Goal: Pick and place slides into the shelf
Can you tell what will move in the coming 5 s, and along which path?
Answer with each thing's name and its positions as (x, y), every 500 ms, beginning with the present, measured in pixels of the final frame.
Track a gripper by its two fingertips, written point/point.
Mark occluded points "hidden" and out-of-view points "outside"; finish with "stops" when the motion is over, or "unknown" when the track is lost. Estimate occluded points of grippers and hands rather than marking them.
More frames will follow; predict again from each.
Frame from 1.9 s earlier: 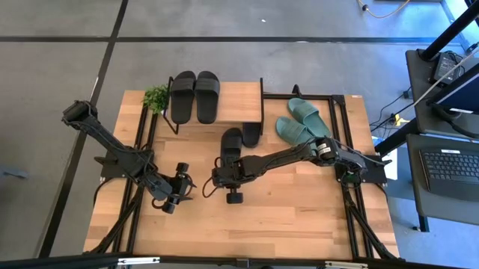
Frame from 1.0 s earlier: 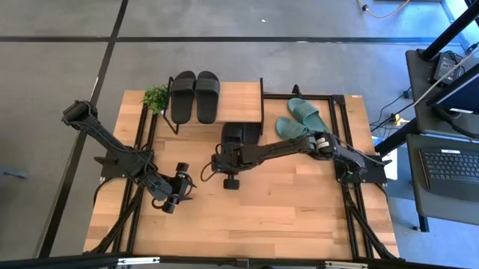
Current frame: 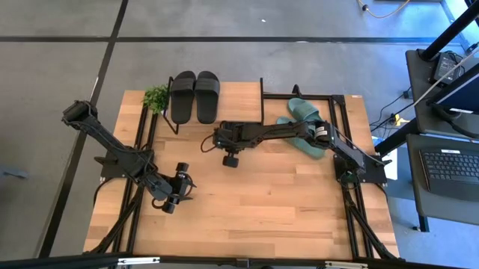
robot's left gripper: (196, 188)/(193, 198) (196, 188)/(193, 198) (196, 188)/(193, 198) (196, 188)/(193, 198) (195, 187)/(192, 197) (197, 180)/(196, 190) (208, 161)/(208, 171) (209, 144)/(208, 155) (197, 132)/(197, 142) stops
robot's right gripper: (229, 147)/(229, 147) (228, 148)/(229, 148) (231, 155)/(231, 154) (260, 162)/(260, 162) (274, 167)/(276, 162) (295, 140)/(301, 129) (310, 128)/(317, 119) (303, 130)/(311, 121) (308, 122)/(315, 114) (309, 121)/(310, 113) (309, 117)/(308, 109)

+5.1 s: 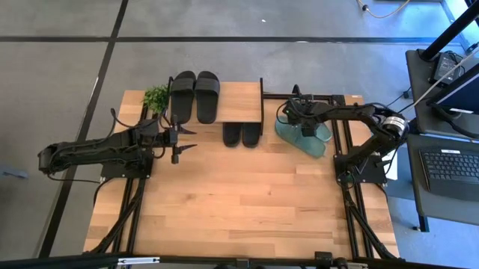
teal slide sandal: (309, 120) (308, 120) (306, 129) (303, 138) (286, 167) (253, 187) (227, 179) (218, 171) stops
robot's right gripper: (308, 117)/(307, 109) (307, 113)/(307, 113) (317, 111)/(317, 110) (309, 115)/(309, 115) (291, 156)/(291, 155) (252, 179)/(252, 178) (225, 166)/(225, 165) (217, 159)/(217, 159) (218, 161)/(218, 160) (218, 163)/(218, 159) (218, 169)/(218, 162)

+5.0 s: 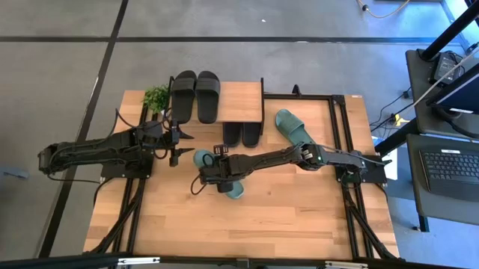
robot's left gripper: (194, 139)/(195, 148) (194, 140)/(194, 149) (194, 156)/(192, 165) (192, 167)/(189, 176) (193, 166)/(190, 175) (193, 166)/(190, 175) (193, 166)/(190, 175) (193, 175)/(187, 184) (195, 168)/(190, 179) (205, 169)/(202, 180) (218, 187)/(215, 198)
robot's right gripper: (218, 169)/(218, 162) (221, 169)/(219, 160) (245, 176)/(243, 165) (251, 188)/(246, 179) (244, 191)/(241, 182) (226, 197)/(223, 188) (224, 195)/(220, 185) (236, 186)/(232, 176) (261, 165)/(260, 154) (281, 159)/(281, 148) (285, 159)/(285, 148)

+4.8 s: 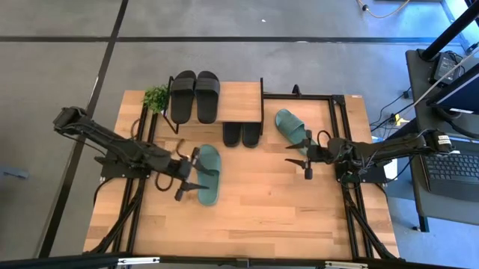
teal slide sandal: (209, 175) (209, 175) (209, 175) (209, 174) (210, 160) (211, 141) (212, 128) (213, 124) stops
robot's left gripper: (213, 175)/(209, 187) (222, 208)/(221, 219) (213, 217)/(213, 228) (207, 208)/(208, 218) (206, 193)/(208, 202) (209, 166)/(211, 175) (212, 149)/(215, 158) (212, 140)/(215, 148) (213, 138)/(216, 146) (214, 141)/(217, 150) (213, 134)/(216, 144)

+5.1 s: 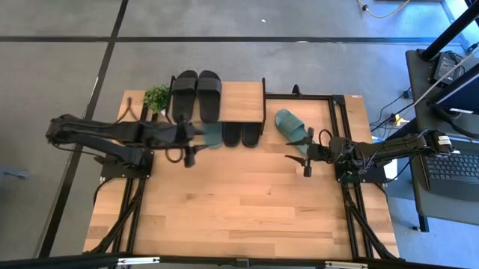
teal slide sandal: (296, 132) (296, 132) (296, 132) (296, 132) (296, 132) (296, 132) (296, 132) (297, 134) (285, 145) (253, 169) (221, 194)
robot's left gripper: (209, 134)/(211, 144) (195, 141)/(195, 152) (190, 143)/(189, 153) (190, 145)/(190, 155) (190, 145)/(190, 155) (190, 146)/(190, 156) (190, 146)/(190, 156) (190, 146)/(190, 156) (190, 147)/(190, 156) (190, 151)/(189, 160) (189, 158)/(187, 167)
robot's right gripper: (285, 155)/(286, 145) (285, 150)/(287, 140) (287, 136)/(291, 126) (294, 139)/(293, 129) (293, 136)/(291, 127) (293, 130)/(291, 121) (292, 129)/(290, 121) (291, 127)/(291, 126) (302, 129)/(302, 128) (259, 163)/(259, 162) (217, 179)/(217, 178)

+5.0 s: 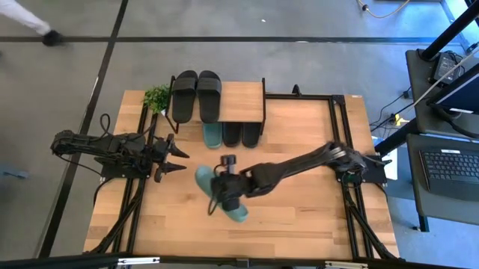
teal slide sandal: (221, 194) (207, 190) (208, 188) (207, 189) stops
robot's left gripper: (189, 158)/(187, 167) (189, 159)/(186, 168) (189, 159)/(186, 169) (189, 160)/(186, 169) (188, 160)/(186, 170) (185, 164)/(179, 174) (184, 166)/(177, 175) (184, 166)/(178, 175) (185, 164)/(179, 175) (188, 156)/(184, 166) (201, 154)/(198, 164)
robot's right gripper: (217, 179)/(217, 178) (203, 179)/(203, 178) (204, 177)/(204, 176) (204, 183)/(204, 179) (206, 189)/(204, 178) (238, 183)/(238, 171) (235, 176)/(235, 166) (238, 174)/(237, 164) (283, 158)/(283, 148) (298, 156)/(298, 147) (298, 157)/(298, 147)

